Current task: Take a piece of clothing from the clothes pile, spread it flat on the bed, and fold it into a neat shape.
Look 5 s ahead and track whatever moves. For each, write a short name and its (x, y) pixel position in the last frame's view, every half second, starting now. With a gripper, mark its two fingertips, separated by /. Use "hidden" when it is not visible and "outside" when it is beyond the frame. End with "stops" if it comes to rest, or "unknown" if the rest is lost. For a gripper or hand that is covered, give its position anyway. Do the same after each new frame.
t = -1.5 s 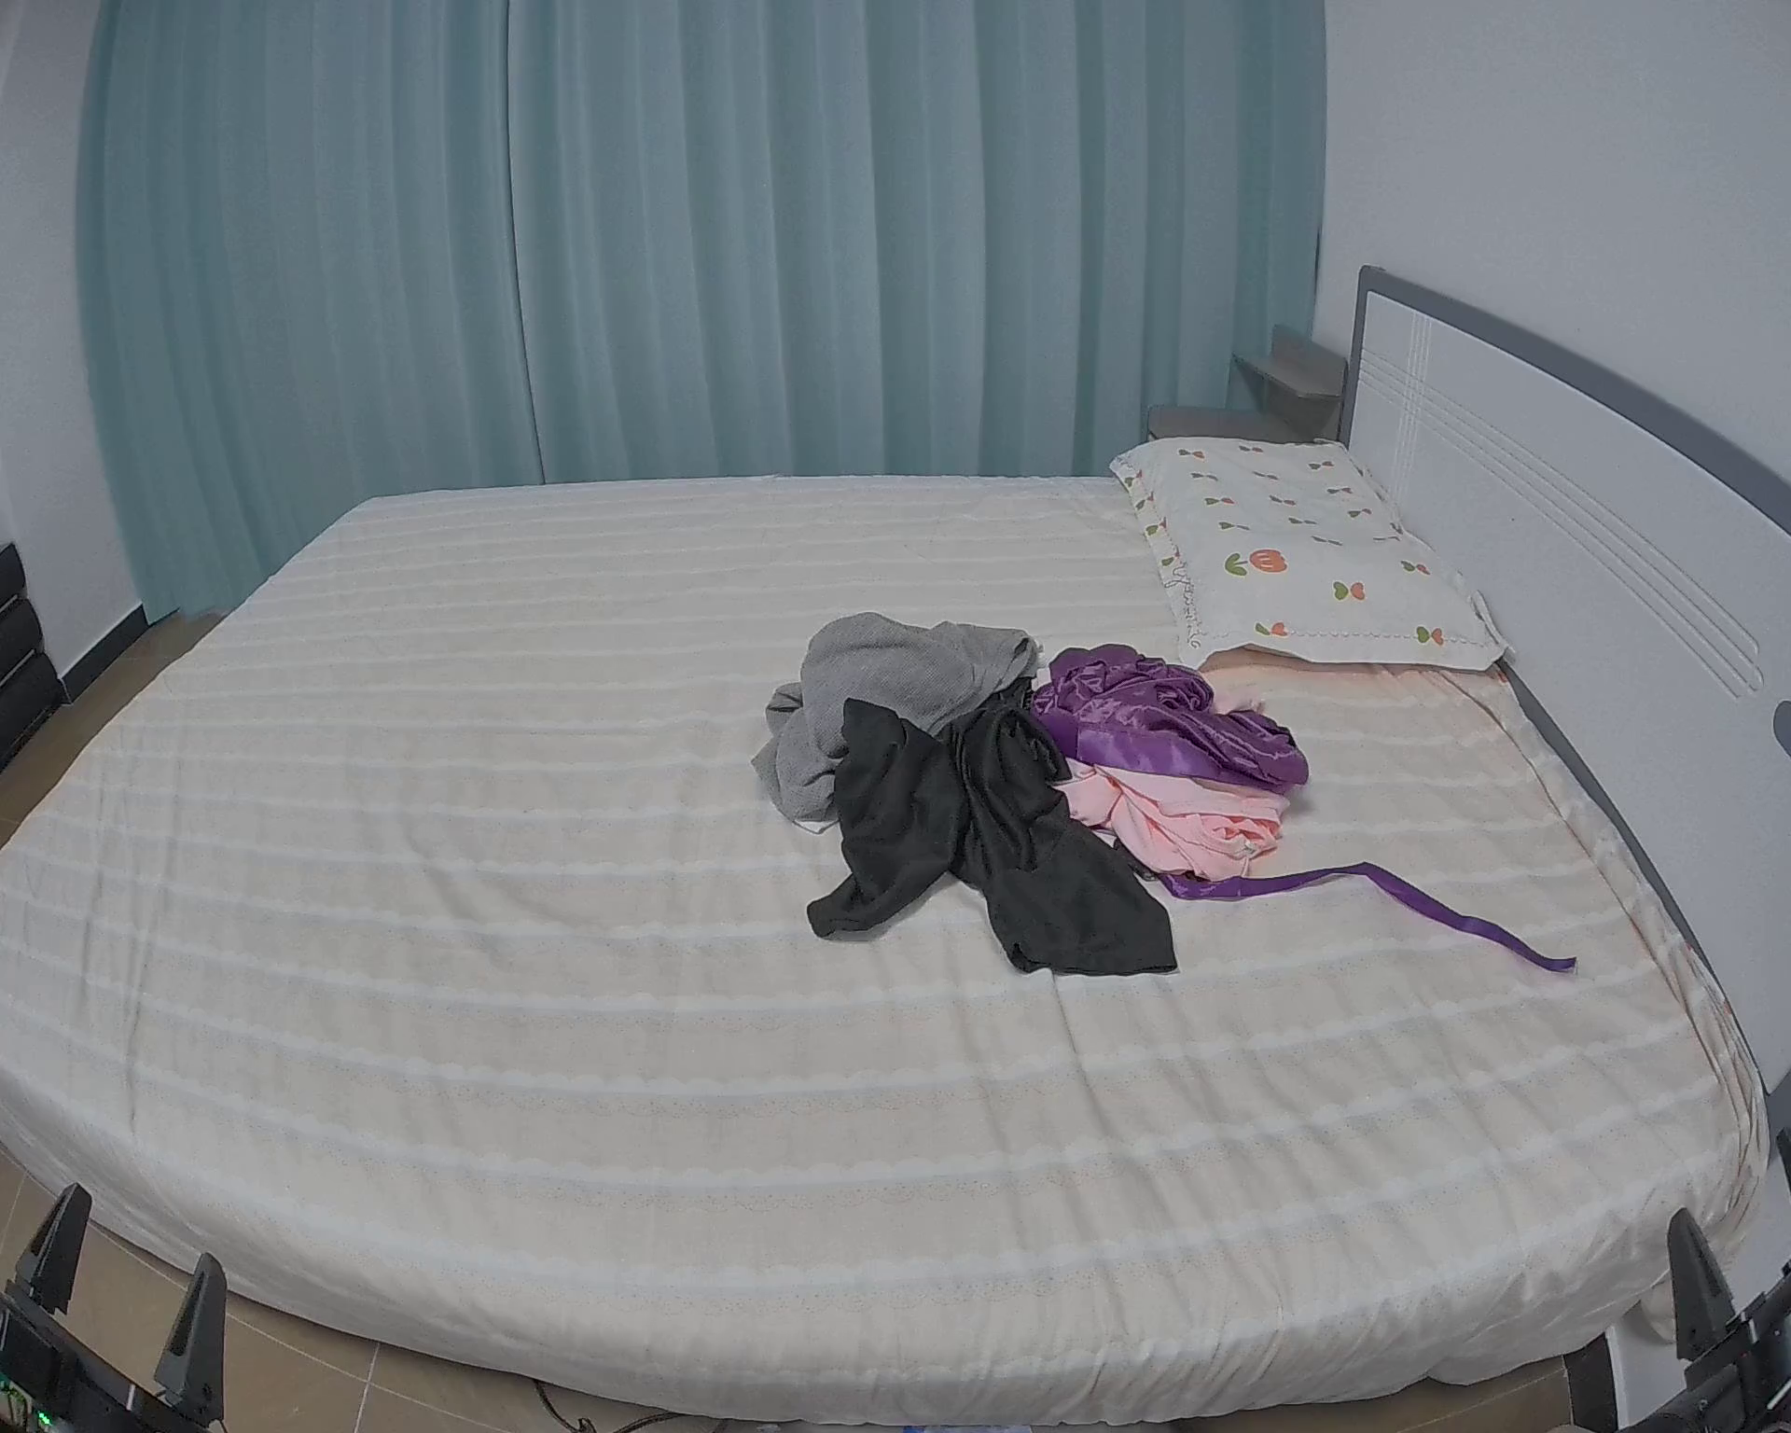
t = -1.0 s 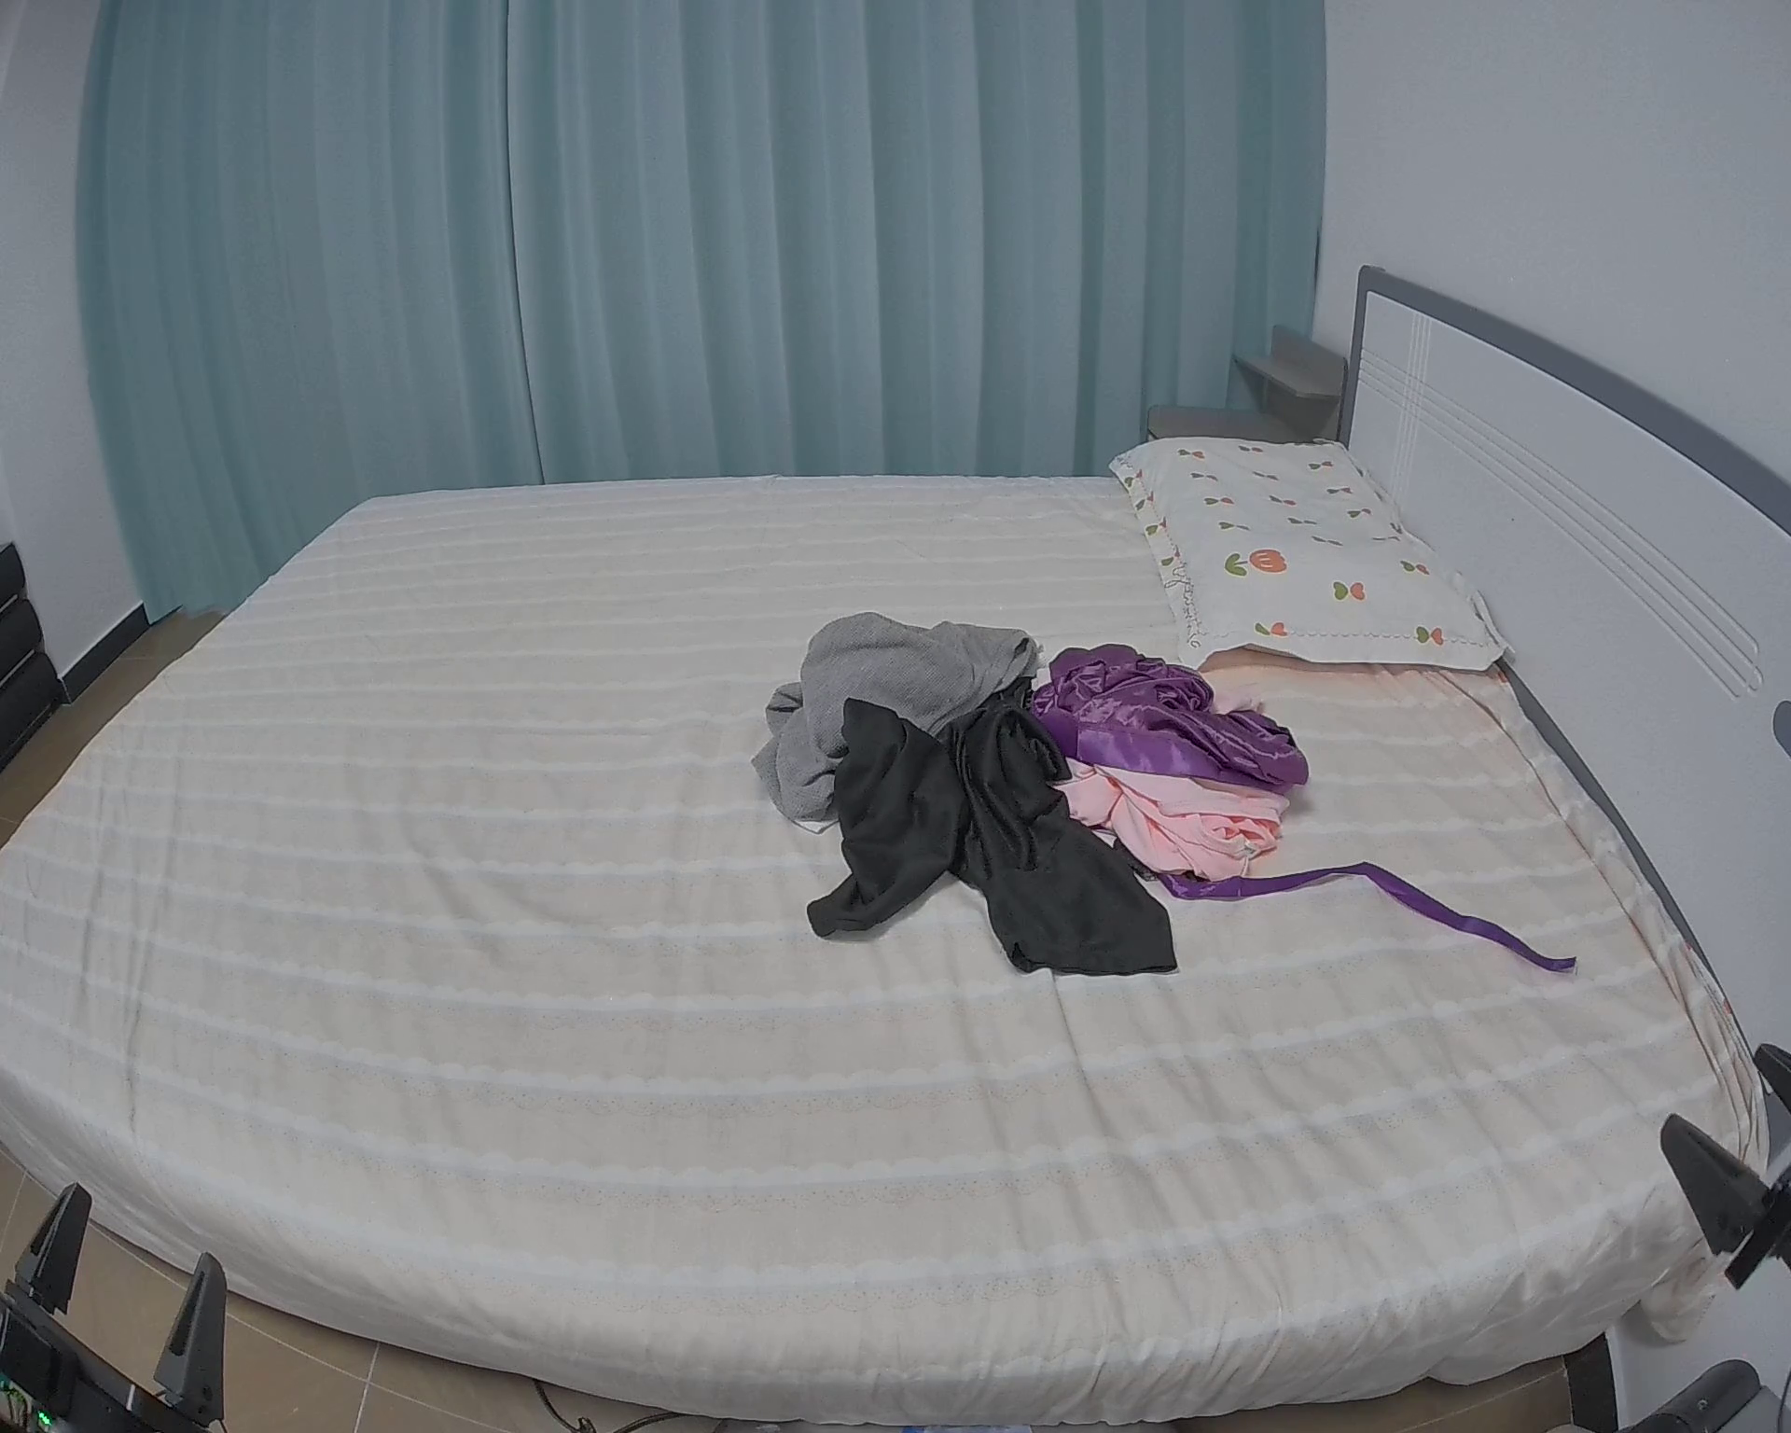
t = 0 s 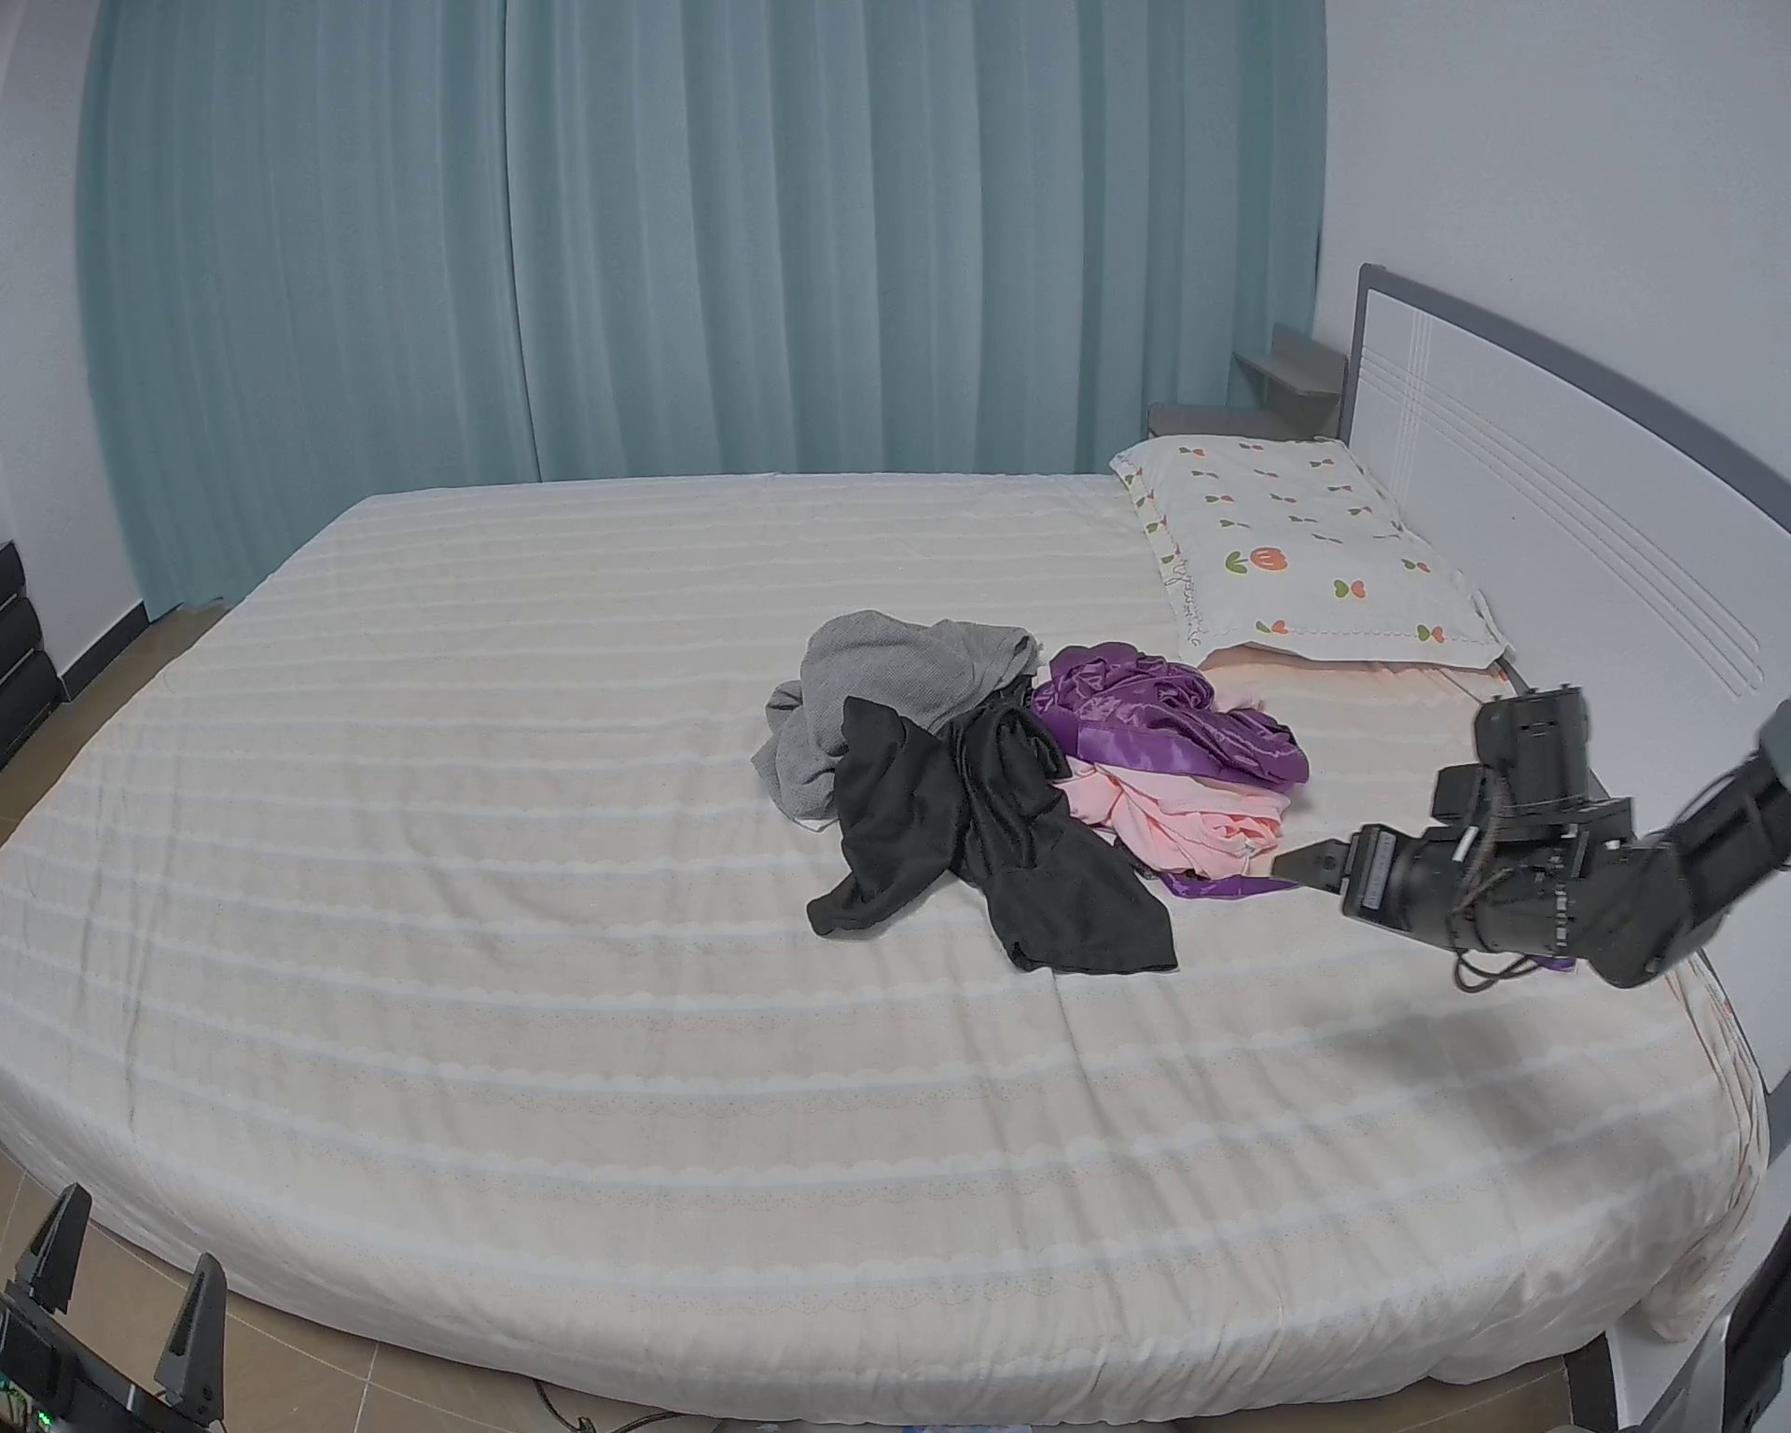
black T-shirt: (985, 834) (985, 834) (985, 834) (985, 834) (985, 834) (978, 825) (1035, 865) (1087, 896) (1104, 906) (1096, 899) (1085, 886)
robot's left gripper: (88, 1193)/(213, 1261) (88, 1193)/(213, 1261) (88, 1193)/(213, 1261) (88, 1193)/(213, 1261) (88, 1193)/(213, 1261) (88, 1193)/(213, 1261) (89, 1193)/(215, 1263) (60, 1138)/(175, 1224) (213, 1048)/(335, 1127) (494, 1060)/(625, 1117) (733, 1058)/(863, 1085)
robot's right gripper: (1277, 873)/(1379, 909) (1119, 895)/(1211, 938) (1081, 891)/(1172, 932) (1049, 909)/(1134, 941) (1089, 925)/(1095, 928) (1113, 905)/(1118, 910) (1180, 766)/(1186, 772) (1282, 627)/(1286, 633) (1314, 608)/(1317, 615) (1280, 620)/(1282, 627) (1208, 563)/(1212, 570)

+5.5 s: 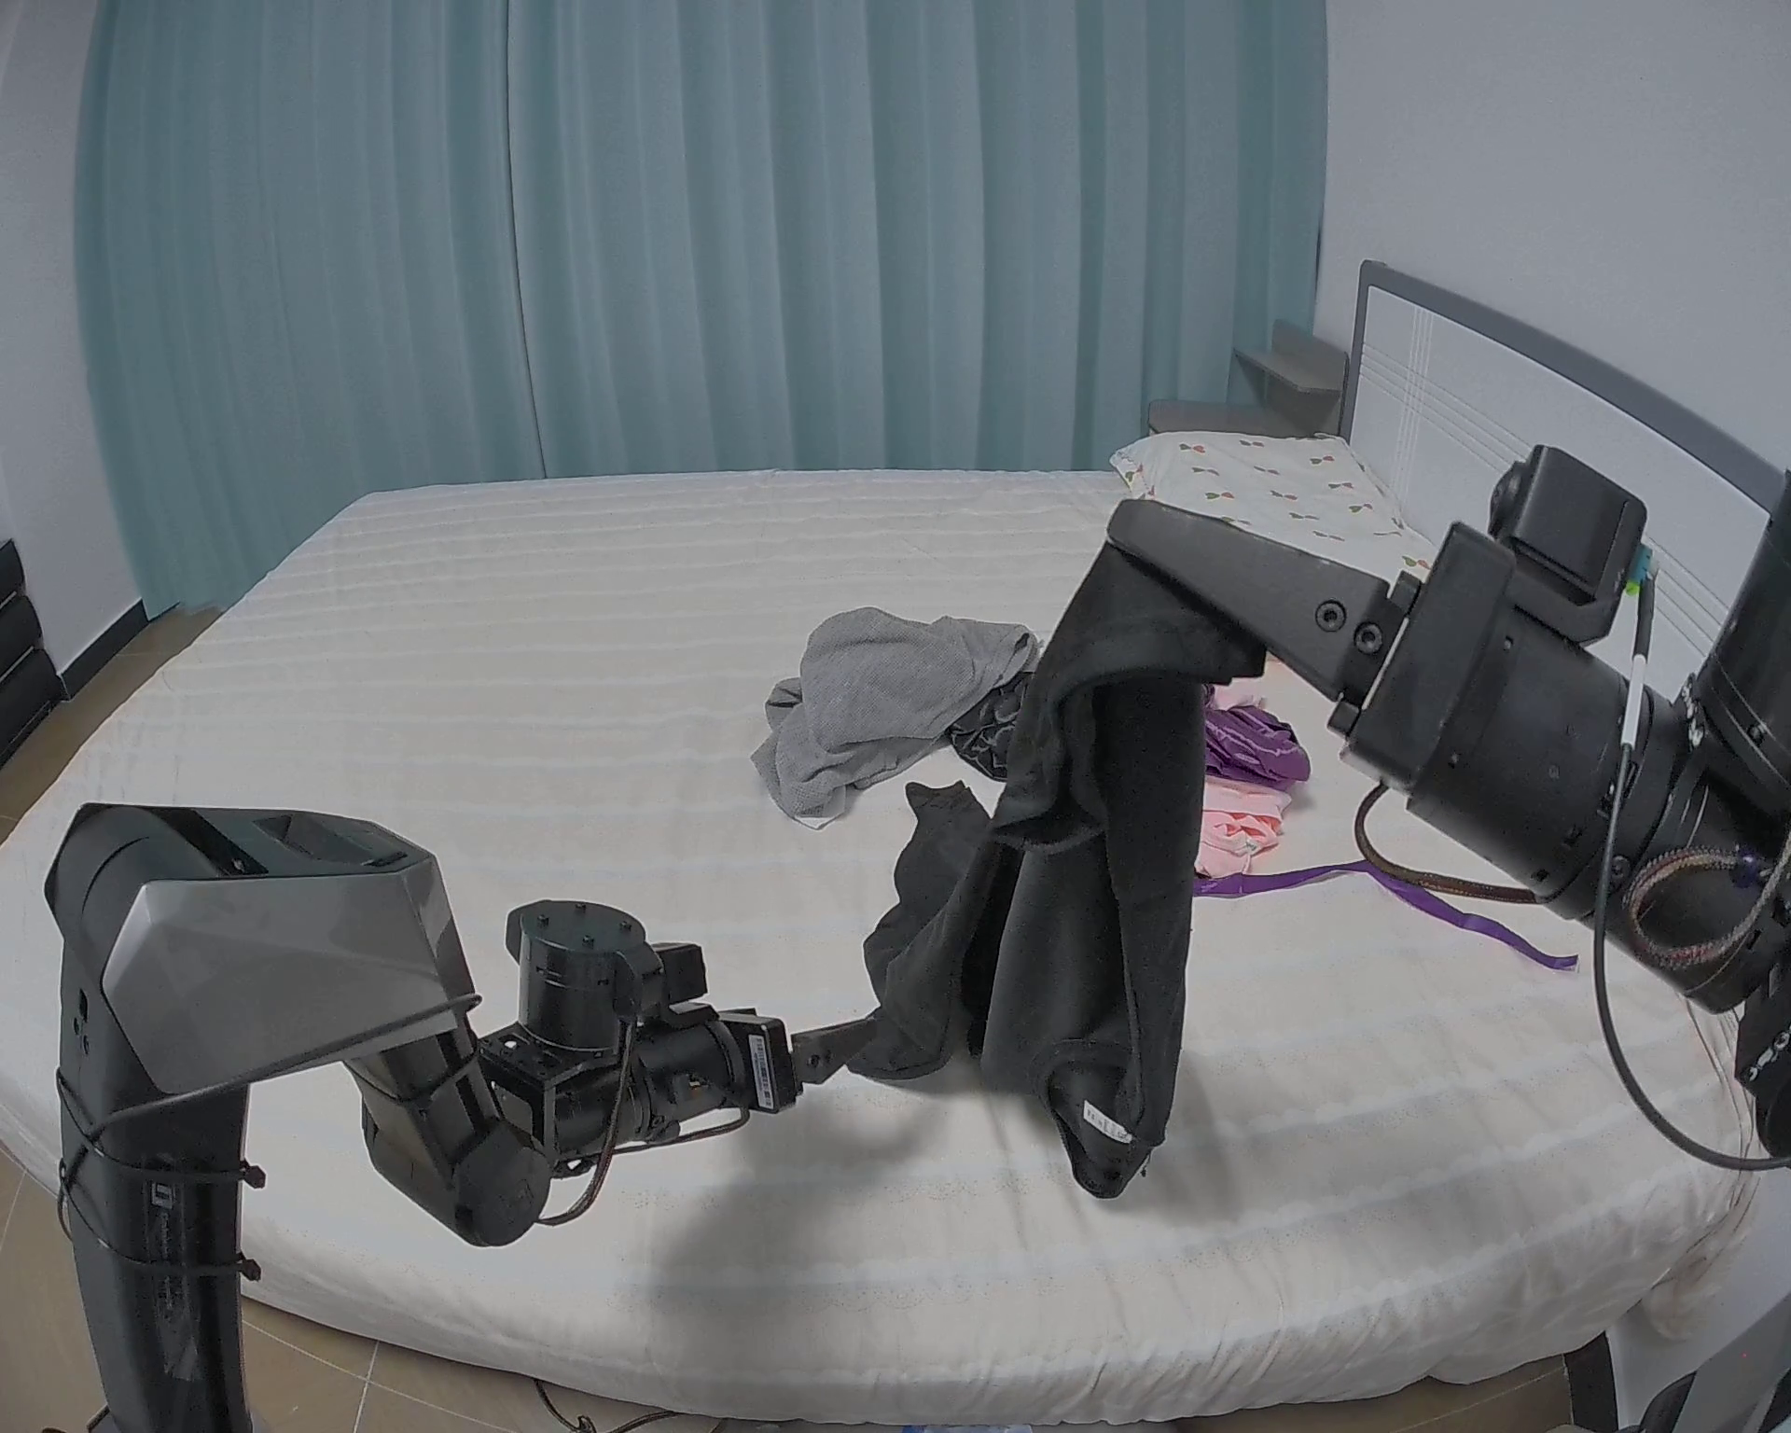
black T-shirt: (1055, 868) (1027, 812) (985, 812) (1049, 851) (1083, 854) (1021, 837) (951, 960) (937, 990) (947, 981) (959, 969) (971, 957)
robot's left gripper: (755, 1019)/(870, 1030) (817, 1054)/(923, 1069) (840, 1005)/(936, 1016) (828, 976)/(836, 975) (717, 800)/(724, 796) (632, 709)/(639, 703) (683, 916)/(690, 911) (684, 967)/(691, 961) (692, 971)/(698, 965) stops
robot's right gripper: (1124, 520)/(1129, 527) (1048, 408)/(1055, 416) (955, 400)/(963, 408) (1124, 436)/(1130, 443) (1304, 492)/(1308, 499) (1290, 591)/(1294, 597) (1174, 883)/(1179, 887) (1176, 915)/(1180, 920) (1169, 922)/(1174, 927) (1172, 919)/(1177, 923) (1189, 909)/(1194, 913)

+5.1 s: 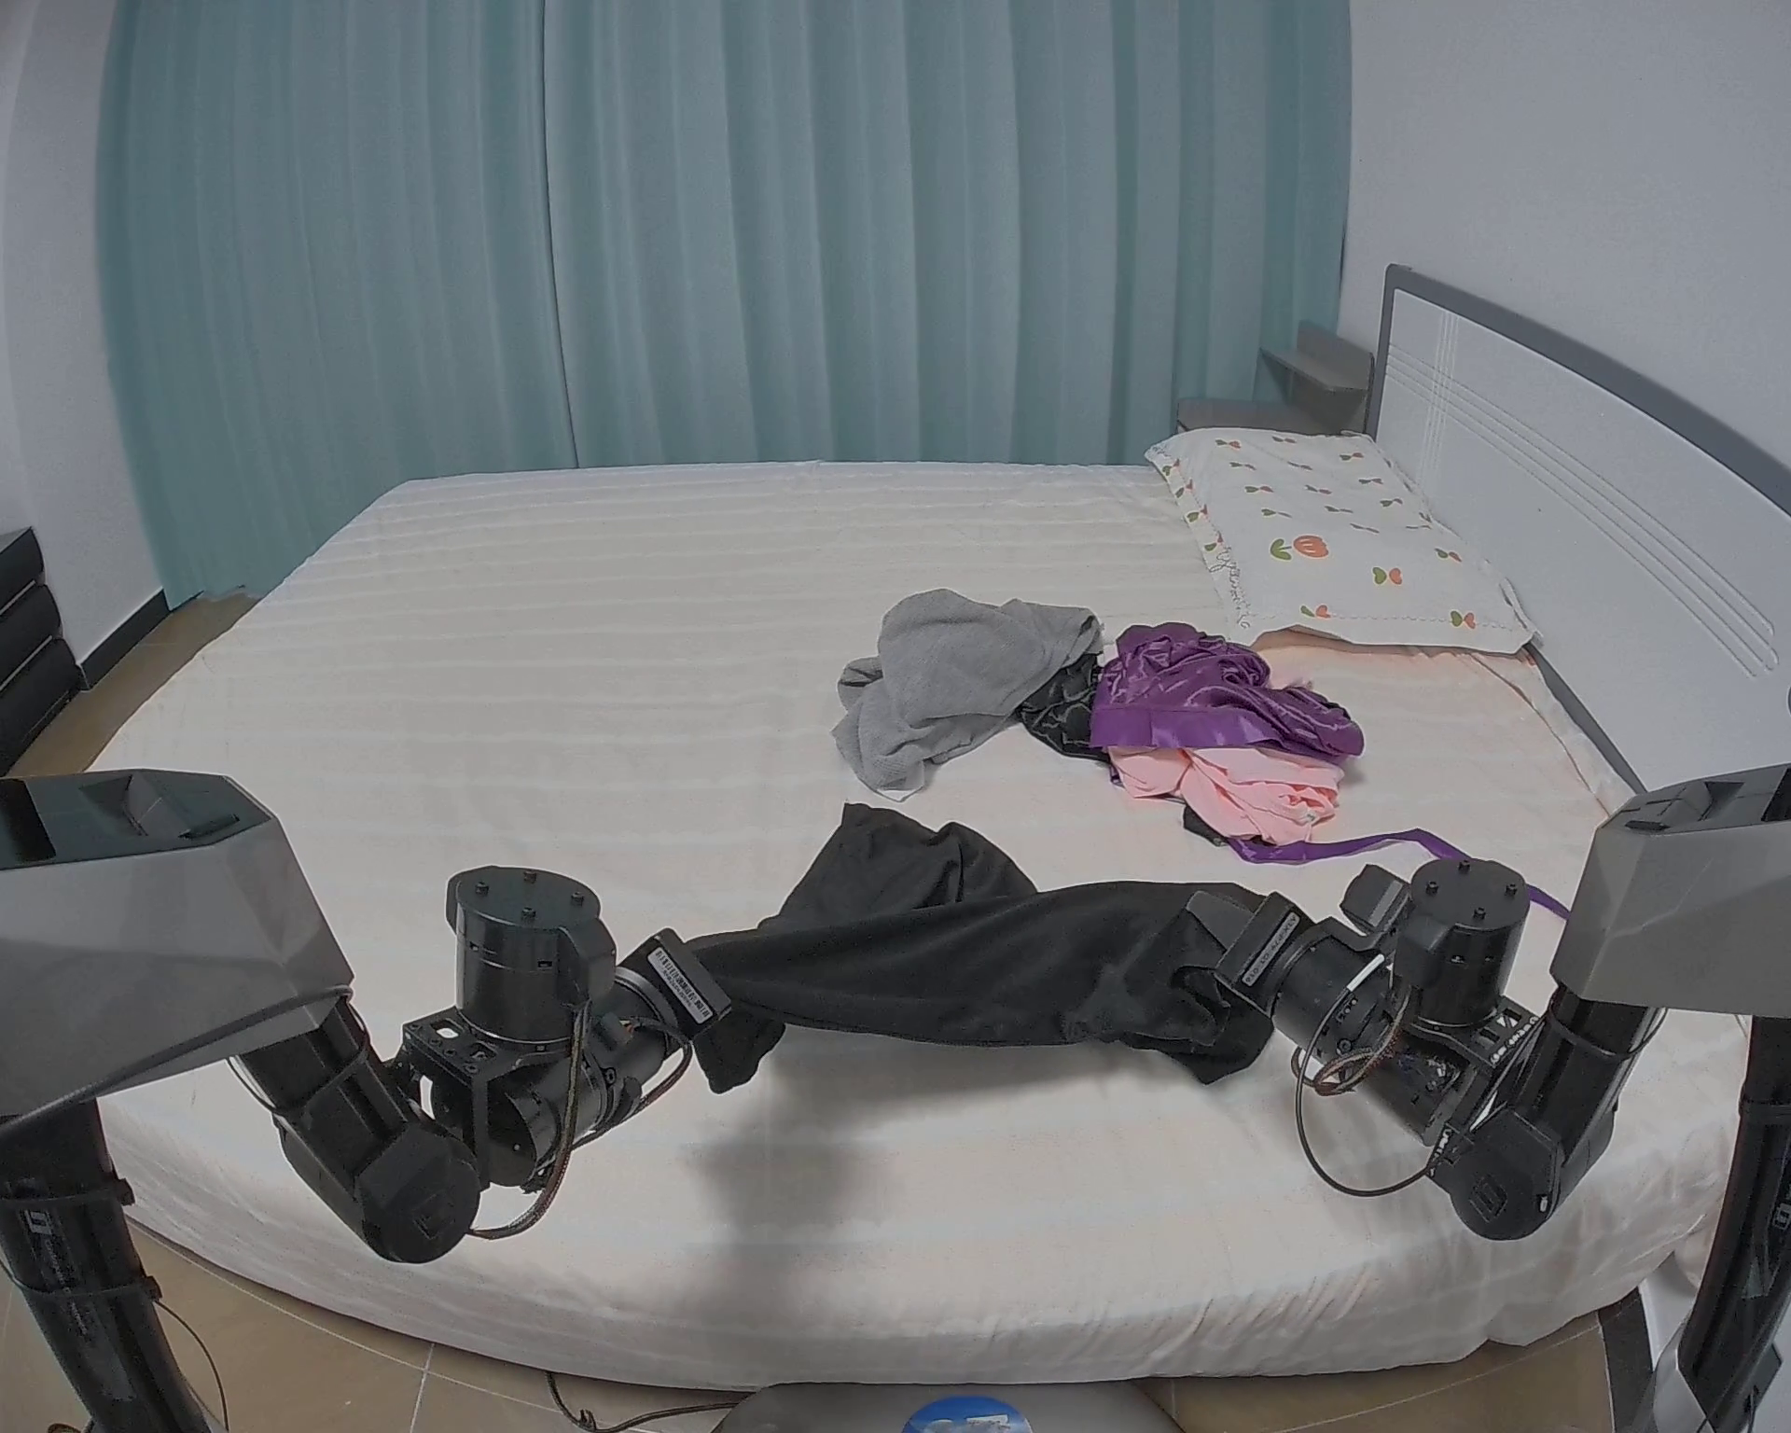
black T-shirt: (974, 954) (985, 967) (997, 980) (1002, 986) (1006, 992) (1013, 979) (1023, 954) (1033, 929) (1021, 867) (986, 874) (969, 908)
robot's left gripper: (695, 974)/(703, 968) (700, 972)/(707, 967) (701, 974)/(708, 969) (699, 974)/(707, 969) (702, 979)/(710, 973) (696, 1003)/(704, 998) (679, 995)/(687, 990) (574, 907)/(583, 900) (525, 631)/(533, 622) (605, 616)/(611, 608) (675, 751)/(681, 746)
robot's right gripper: (1198, 904)/(1203, 908) (1200, 914)/(1206, 918) (1198, 917)/(1203, 921) (1200, 906)/(1206, 910) (1203, 898)/(1208, 902) (1218, 895)/(1223, 899) (1276, 898)/(1281, 902) (1446, 726)/(1449, 732) (1528, 319)/(1531, 328) (1331, 439)/(1336, 445) (1231, 587)/(1236, 591)

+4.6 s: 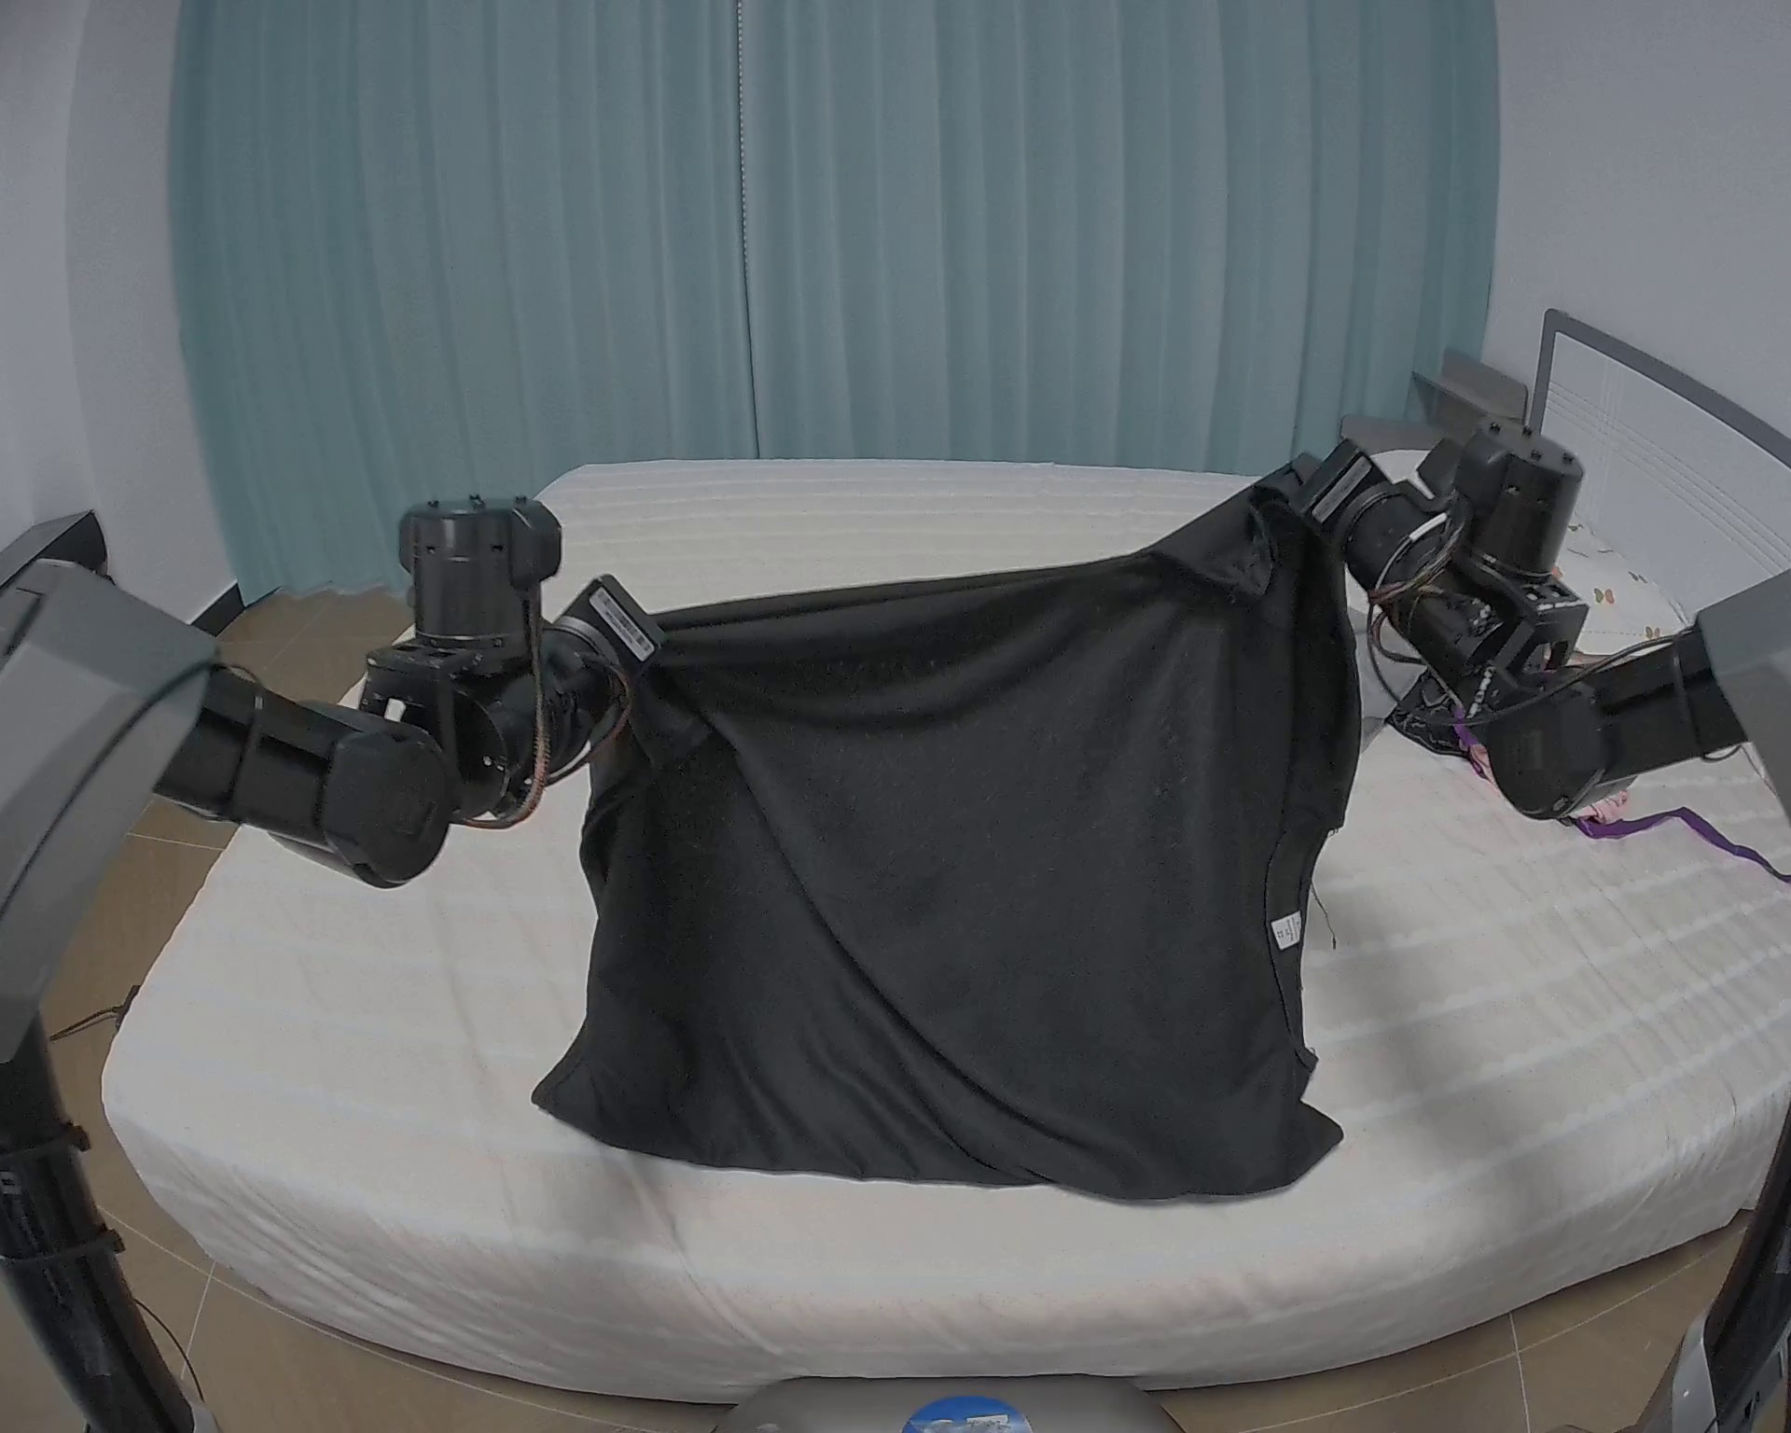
black T-shirt: (979, 876) (967, 916) (954, 956) (946, 992) (946, 1010) (946, 1006) (948, 995) (950, 982) stops
robot's left gripper: (622, 652)/(629, 645) (684, 764)/(691, 759) (660, 819)/(737, 743) (616, 874)/(687, 794) (604, 910)/(676, 829) (564, 998)/(641, 910) (521, 1076)/(597, 983) (519, 1134)/(606, 1055) (553, 1094)/(573, 1076) (522, 1110)/(527, 1106) (507, 1113)/(513, 1109)
robot's right gripper: (1306, 474)/(1312, 479) (1221, 607)/(1227, 611) (1161, 644)/(1242, 699) (1192, 703)/(1269, 760) (1195, 788)/(1272, 846) (1237, 908)/(1315, 978) (1287, 999)/(1358, 1071) (1282, 1033)/(1352, 1105) (1277, 1031)/(1346, 1100) (1278, 1043)/(1353, 1103) (1259, 1053)/(1322, 1092)

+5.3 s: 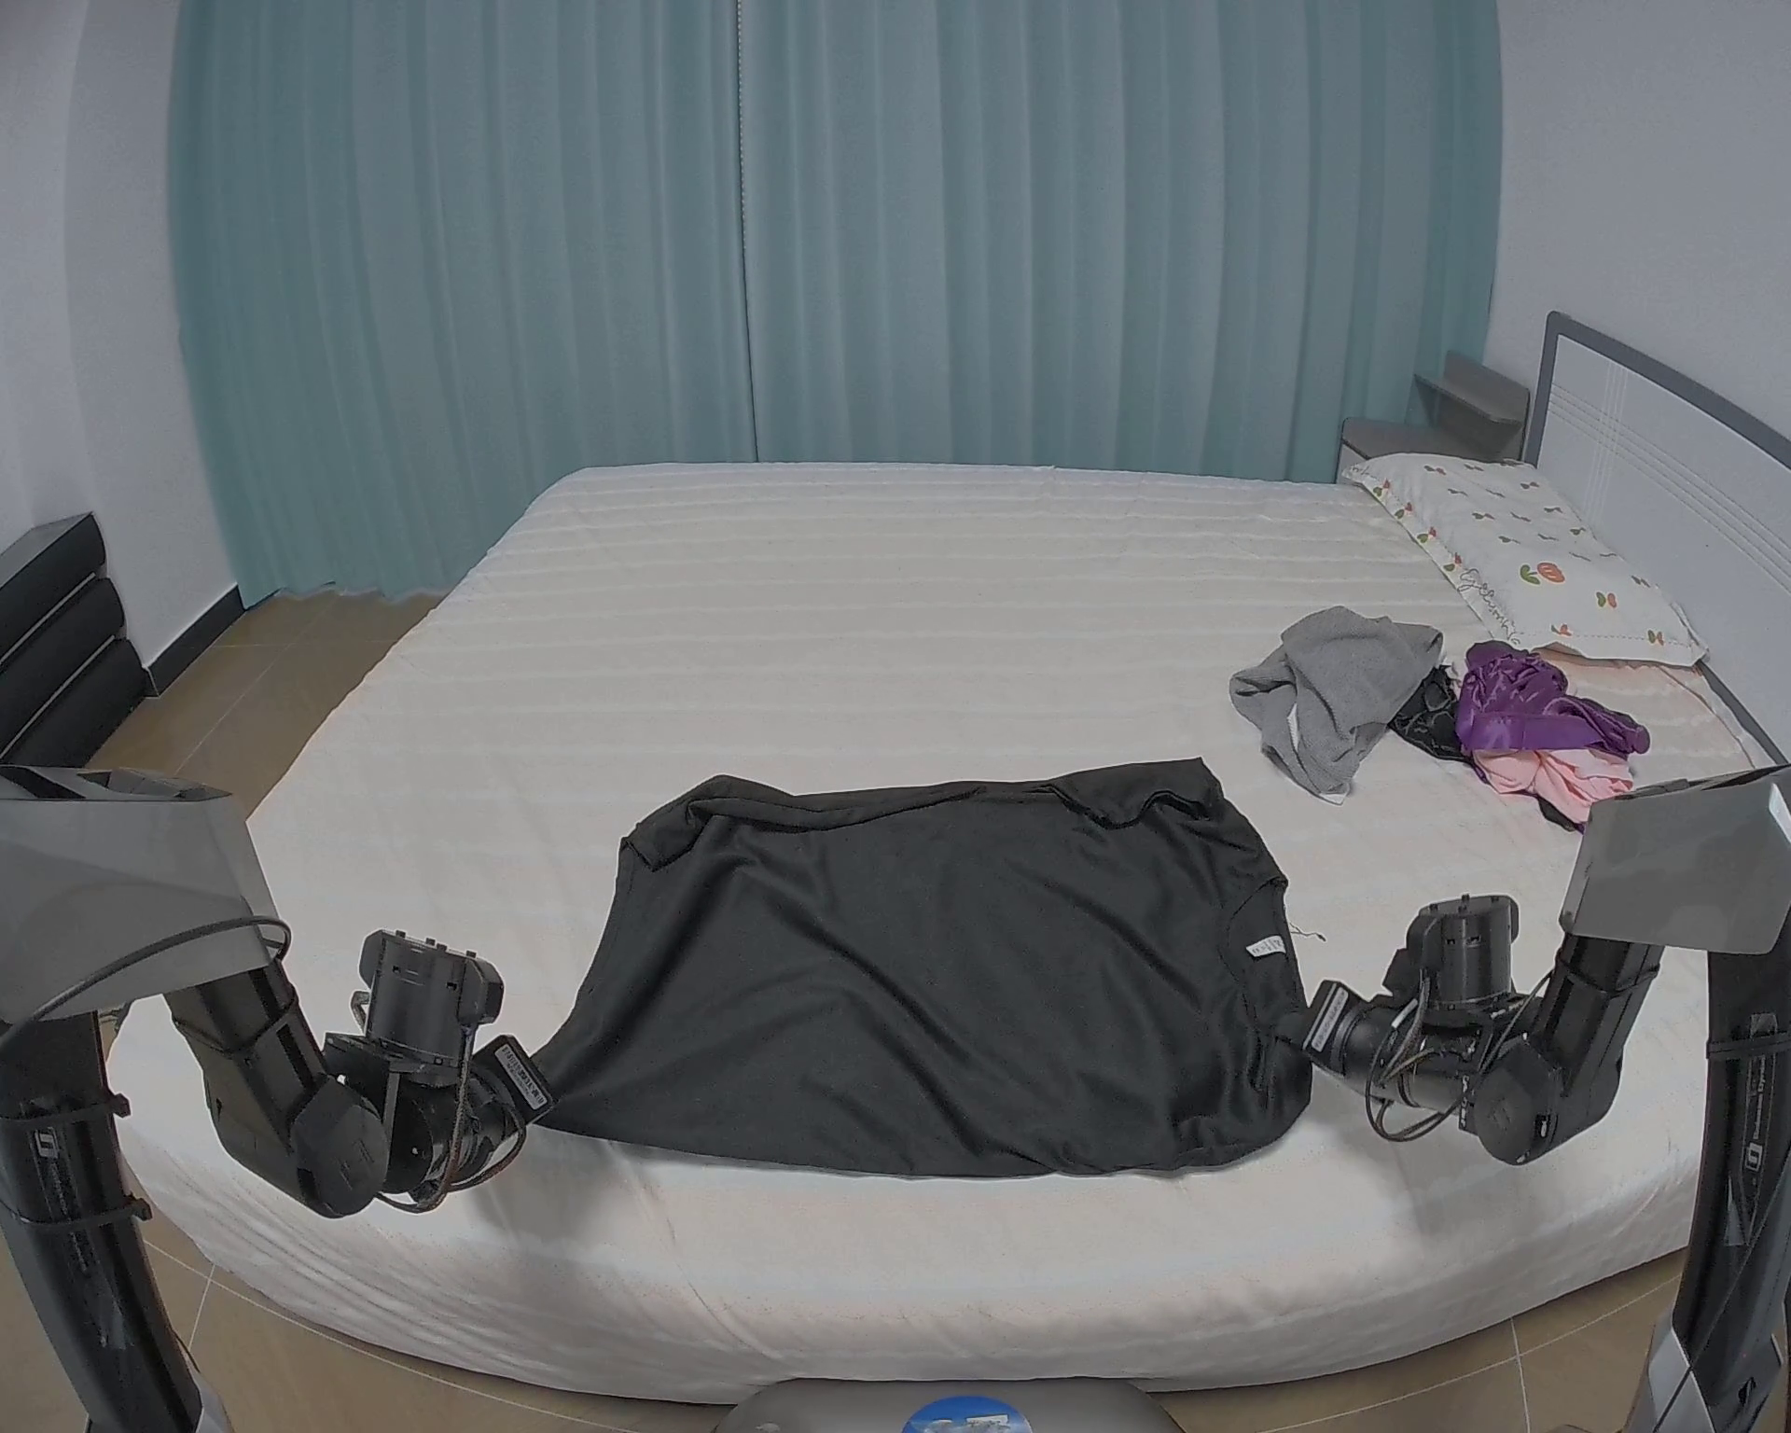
black T-shirt: (940, 977) (924, 951) (918, 940) (918, 940) (918, 941) (918, 943) (921, 949) (943, 971) (954, 1008) (958, 1029) (959, 1043)
robot's left gripper: (505, 1103)/(510, 1099) (505, 1080)/(511, 1076) (496, 1072)/(501, 1068) (493, 1083)/(499, 1078) (493, 1095)/(497, 1091) (494, 1091)/(499, 1087) (480, 1094)/(486, 1089) (446, 1127)/(452, 1124) (443, 1165)/(450, 1162) (440, 1199)/(447, 1198) (462, 1218)/(469, 1217)
robot's right gripper: (1285, 1029)/(1290, 1033) (1271, 869)/(1275, 872) (1228, 833)/(1268, 874) (1240, 878)/(1296, 947) (1174, 981)/(1248, 1029) (1195, 985)/(1205, 991) (1245, 1005)/(1250, 1008) (1328, 1035)/(1332, 1038) (1381, 1097)/(1386, 1099) (1398, 1155)/(1403, 1156) (1361, 1140)/(1380, 1142)

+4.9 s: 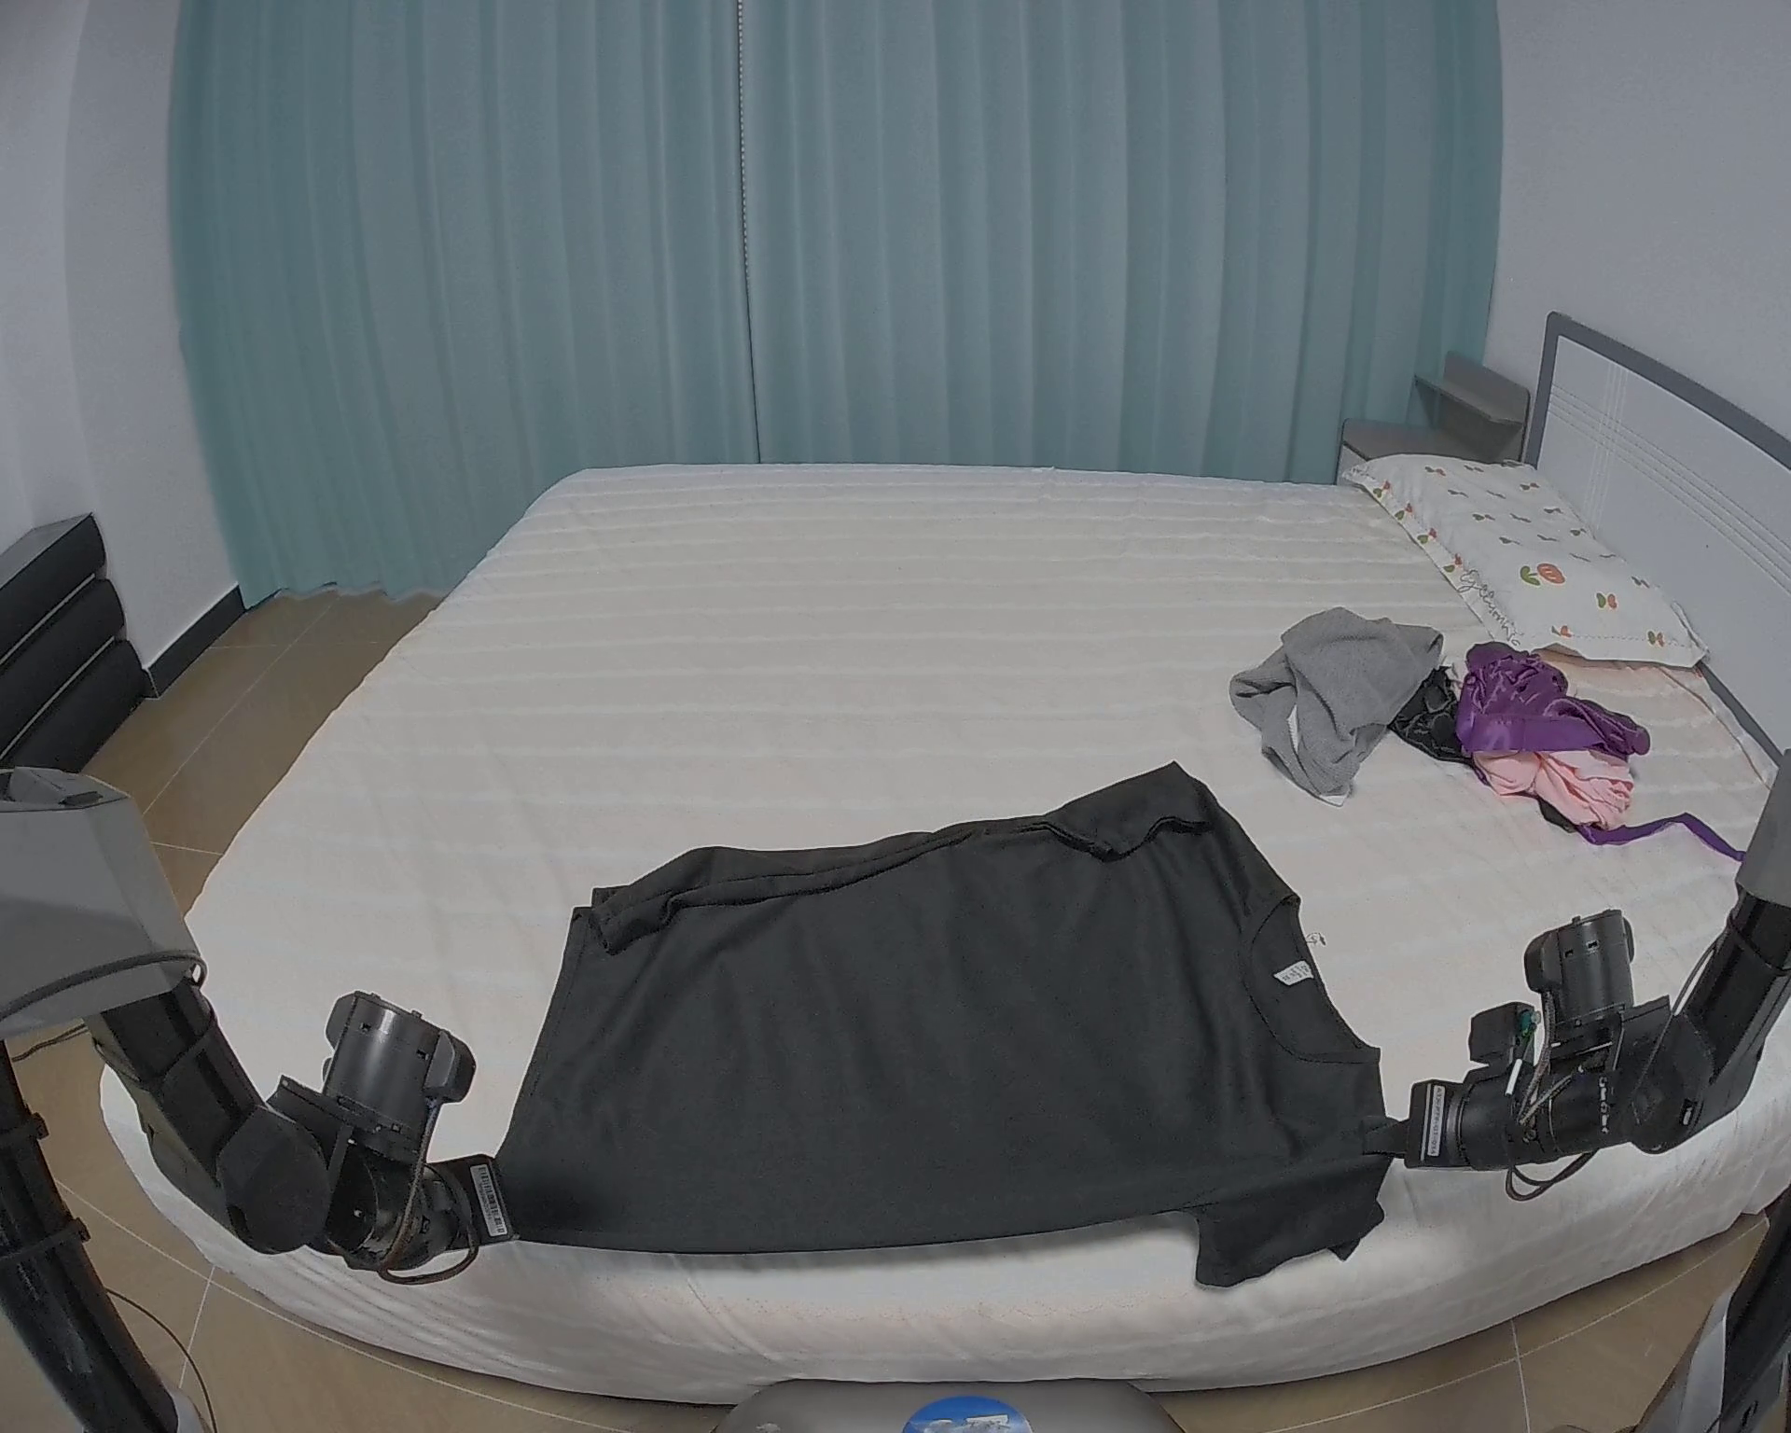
black T-shirt: (960, 1041) (957, 1050) (957, 1050) (960, 1059) (963, 1069) stops
robot's left gripper: (458, 1217)/(465, 1216) (473, 1217)/(480, 1216) (474, 1218)/(481, 1217) (471, 1224)/(479, 1223) (472, 1250)/(479, 1249) (424, 1248)/(552, 1231) (440, 1217)/(561, 1183) (436, 1208)/(556, 1171) (434, 1202)/(553, 1163) (457, 1166)/(566, 1108) (493, 1121)/(575, 1033)
robot's right gripper: (1374, 1145)/(1380, 1145) (1308, 1146)/(1394, 1153) (1297, 1216)/(1368, 1206) (1346, 1231)/(1351, 1230) (1370, 1266)/(1374, 1264) (1331, 1229)/(1419, 1214) (1329, 1179)/(1399, 1186) (1402, 1197)/(1407, 1196) (1411, 1213)/(1431, 1210) (1364, 1134)/(1446, 1160) (1330, 1036)/(1404, 1092)

